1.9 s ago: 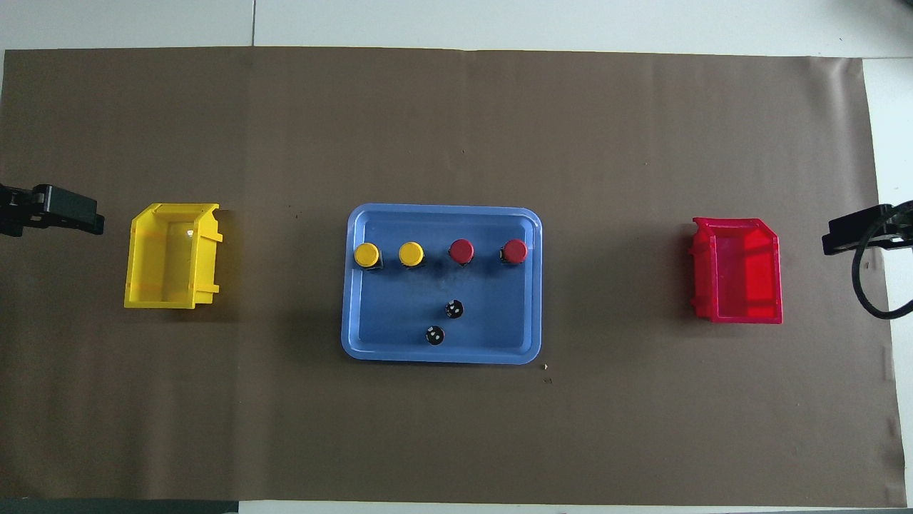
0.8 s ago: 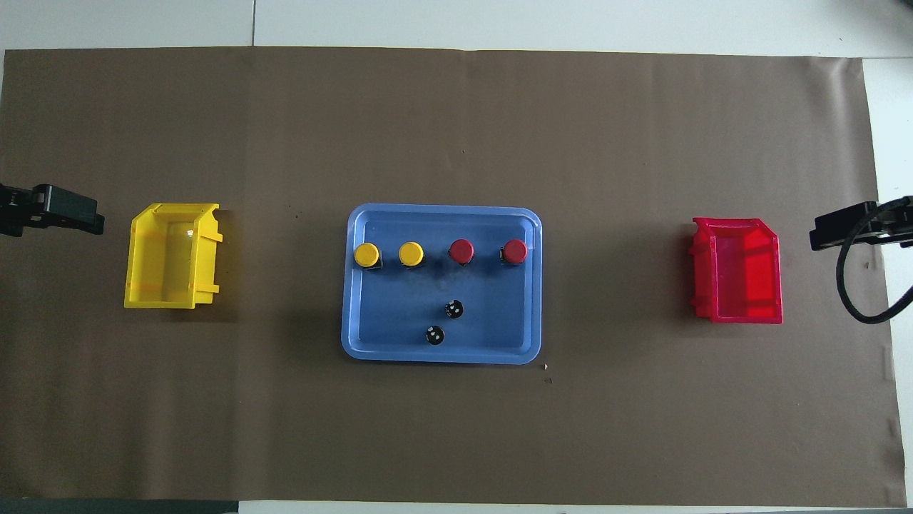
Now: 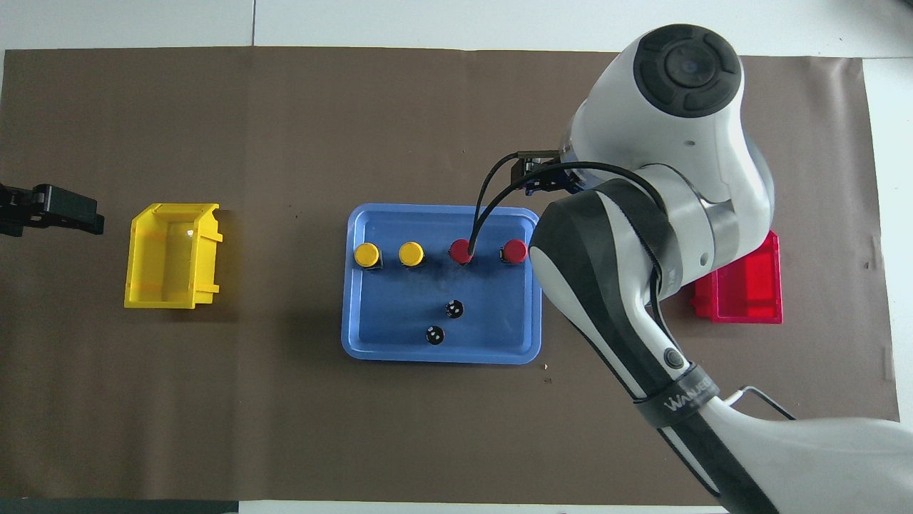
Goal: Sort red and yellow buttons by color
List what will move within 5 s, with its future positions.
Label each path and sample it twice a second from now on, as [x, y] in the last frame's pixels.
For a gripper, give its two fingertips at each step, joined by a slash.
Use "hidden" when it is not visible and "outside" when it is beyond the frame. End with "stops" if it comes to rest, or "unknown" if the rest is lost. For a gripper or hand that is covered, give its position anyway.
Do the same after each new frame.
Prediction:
red push button: [514, 251] [514, 251] [514, 251] [514, 251] [514, 251] [543, 236] [640, 227] [763, 263] [755, 280] [750, 294] [745, 301]
yellow push button: [367, 256] [367, 256] [367, 256] [367, 256] [367, 256] [367, 256] [367, 256] [367, 256] [367, 256] [369, 257] [326, 258]
robot's left gripper: [94, 224]/[17, 227] [98, 224]/[21, 227] [97, 226]/[21, 228] [104, 242]/[28, 244] [107, 246]/[32, 249] [108, 247]/[33, 250] [239, 223]/[172, 232] [374, 251]/[325, 260] [377, 249]/[332, 257] [382, 250]/[347, 256] [371, 253]/[347, 257]
robot's right gripper: [597, 192]/[535, 191] [560, 225]/[505, 224] [553, 244]/[507, 244] [544, 246]/[503, 247] [538, 245]/[504, 245] [533, 241]/[510, 241] [682, 210]/[653, 213] [796, 244]/[768, 249] [773, 266]/[748, 270] [759, 284]/[735, 289] [768, 293]/[745, 298]

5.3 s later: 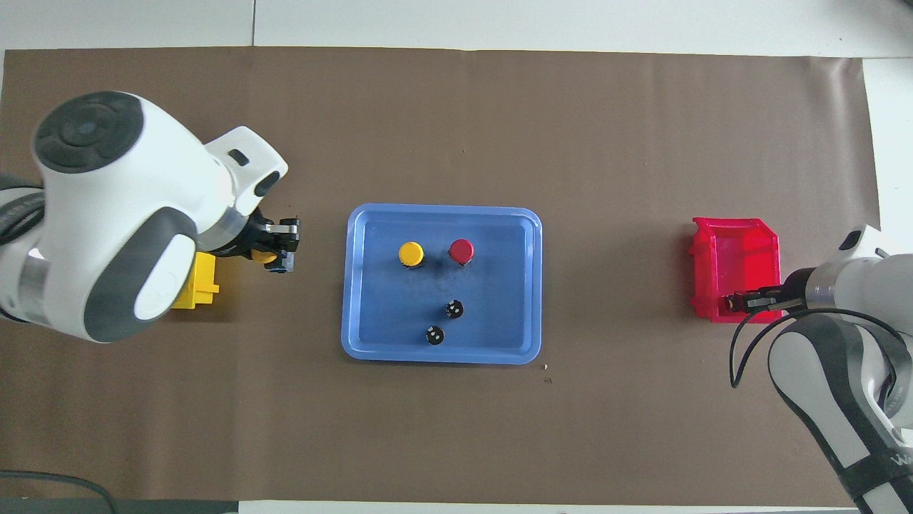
red push button: [461, 251] [461, 251] [461, 251] [461, 251] [461, 251] hidden hidden hidden hidden [781, 221] [751, 235]
yellow push button: [271, 258] [125, 250] [152, 259] [167, 272] [170, 277] [170, 277] [170, 277] [170, 277] hidden hidden hidden
robot's left gripper: [285, 249]/[257, 251] [131, 242]/[103, 242] [155, 252]/[130, 253] [173, 268]/[150, 269] [182, 271]/[150, 273] [170, 260]/[132, 262] [77, 236]/outside [148, 230]/[76, 233] [346, 226]/[287, 237] [430, 236]/[377, 248] [426, 240]/[380, 251]
robot's right gripper: [765, 290]/[742, 294] [762, 287]/[735, 292] [785, 269]/[746, 278] [683, 222]/[632, 228] [506, 218]/[461, 215] [487, 244]/[445, 241] [487, 248]/[449, 246] [491, 241]/[468, 239] [701, 190]/[672, 193] [796, 206]/[770, 210] [773, 228]/[748, 232]

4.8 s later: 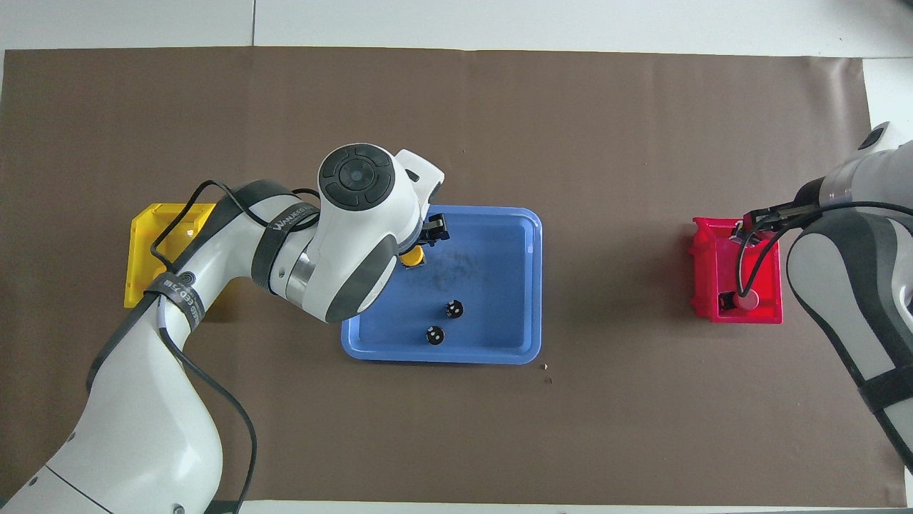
red push button: [755, 231] [744, 243] [739, 252] stops
yellow push button: [411, 254] [411, 254] [408, 251] [283, 224] [171, 209] [150, 217] [167, 233] stops
robot's left gripper: [428, 238]/[379, 249] [425, 243]/[386, 252] [423, 249]/[400, 255] [303, 205]/[276, 209] [158, 199]/[131, 198] [154, 208]/[129, 205] [169, 226]/[145, 223] [180, 230]/[157, 227] [183, 230]/[150, 226] [168, 219]/[127, 214] [100, 198]/[28, 189]
robot's right gripper: [775, 220]/[750, 224] [765, 235]/[742, 239] [758, 243]/[735, 247] [755, 247]/[730, 251] [788, 238]/[733, 247] [874, 236]/[802, 246] outside/[853, 251] outside/[844, 230] stops

